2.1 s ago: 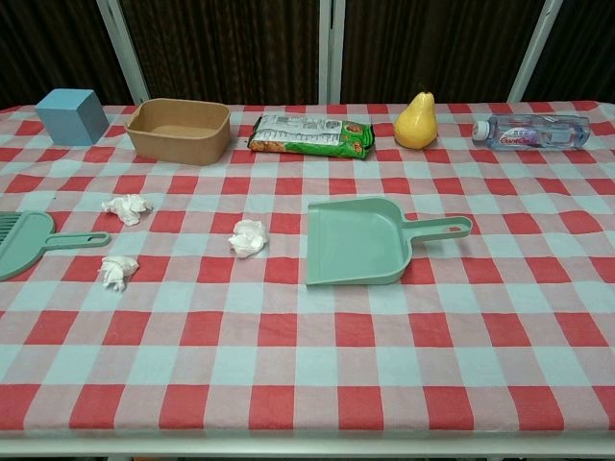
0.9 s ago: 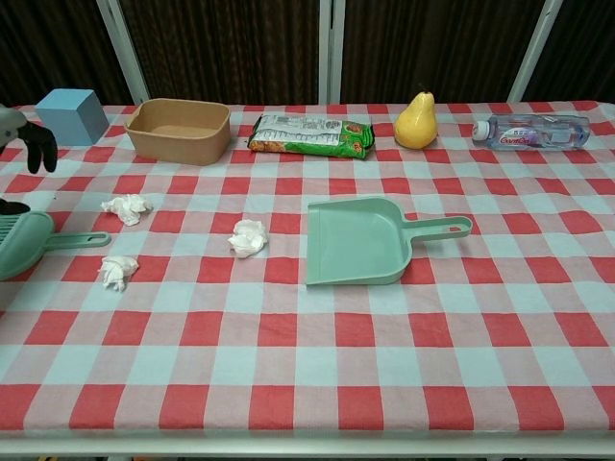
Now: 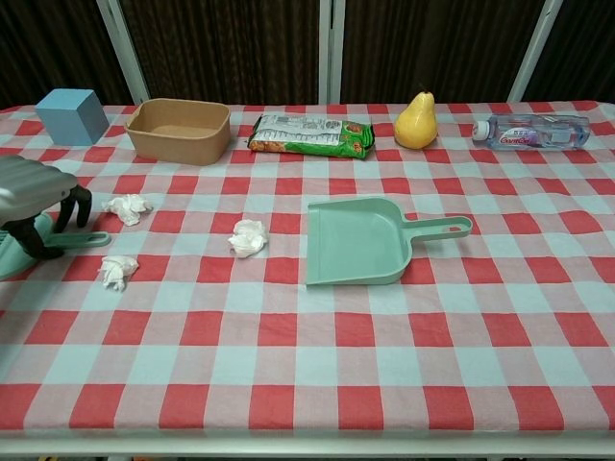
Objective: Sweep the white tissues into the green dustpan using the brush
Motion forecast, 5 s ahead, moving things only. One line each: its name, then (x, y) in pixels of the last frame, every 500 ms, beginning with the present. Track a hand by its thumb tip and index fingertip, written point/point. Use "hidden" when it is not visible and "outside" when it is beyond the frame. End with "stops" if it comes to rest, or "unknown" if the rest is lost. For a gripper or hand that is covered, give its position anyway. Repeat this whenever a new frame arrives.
green hand brush: (25, 244) (26, 244) (24, 233) (15, 198) (11, 181) (10, 184) (11, 190) (21, 194) (68, 203) (132, 209) (161, 204)
green dustpan: (371, 240) (371, 240) (371, 240) (371, 240) (371, 240) (371, 240) (369, 235) (364, 228) (347, 231) (319, 236) (304, 236)
crumpled white tissue: (127, 208) (127, 208) (127, 208) (127, 208) (127, 208) (127, 208) (127, 208) (127, 208) (128, 208) (145, 213) (178, 220)
crumpled white tissue: (117, 272) (117, 272) (117, 272) (117, 272) (117, 272) (117, 272) (117, 272) (117, 272) (117, 272) (121, 275) (132, 282)
left robot hand: (63, 253)/(82, 225) (67, 248)/(82, 227) (68, 231)/(79, 210) (58, 188)/(66, 166) (49, 167)/(55, 145) (48, 170)/(54, 148) (49, 176)/(54, 154) (59, 176)/(61, 156) (103, 181)/(102, 165) (164, 188)/(165, 173) (190, 181)/(191, 165)
right robot hand: outside outside outside outside (505, 231)/(478, 191) (449, 240)/(431, 212) (438, 233)/(423, 211) (431, 223)/(417, 201) (412, 224)/(398, 203) (382, 231)/(370, 210) (368, 231)/(356, 210)

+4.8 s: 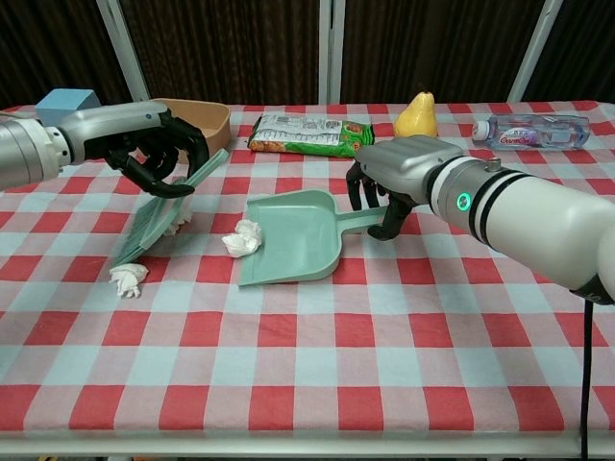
green hand brush: (163, 211) (157, 193) (126, 197) (131, 237) (159, 226) (199, 212) (235, 200) (245, 184) (218, 176) (160, 184) (125, 201)
green dustpan: (304, 235) (304, 238) (305, 245) (306, 248) (296, 248) (280, 244) (266, 241) (262, 237) (273, 236) (283, 241) (283, 241)
crumpled white tissue: (170, 219) (189, 221) (201, 223) (201, 223) (202, 223) (217, 223) (240, 220) (263, 214) (273, 214) (279, 220) (279, 220)
crumpled white tissue: (128, 279) (139, 287) (146, 291) (147, 291) (159, 276) (197, 265) (234, 262) (255, 261) (271, 259) (282, 262) (282, 262)
crumpled white tissue: (242, 238) (239, 242) (237, 245) (237, 245) (233, 243) (239, 237) (252, 236) (269, 236) (281, 235) (289, 239) (289, 239)
left robot hand: (193, 190)/(195, 174) (184, 167)/(185, 153) (154, 167)/(152, 154) (160, 206)/(155, 191) (188, 196)/(181, 182) (226, 179)/(218, 167) (260, 163)/(250, 153) (268, 146)/(257, 136) (239, 138)/(230, 128) (189, 153)/(182, 142) (143, 164)/(146, 143)
right robot hand: (368, 231)/(357, 210) (367, 230)/(354, 210) (368, 233)/(353, 213) (370, 235)/(355, 215) (360, 235)/(346, 216) (345, 234)/(333, 215) (332, 234)/(321, 215) (327, 232)/(318, 212) (339, 235)/(323, 199) (364, 232)/(335, 168) (432, 196)/(397, 122)

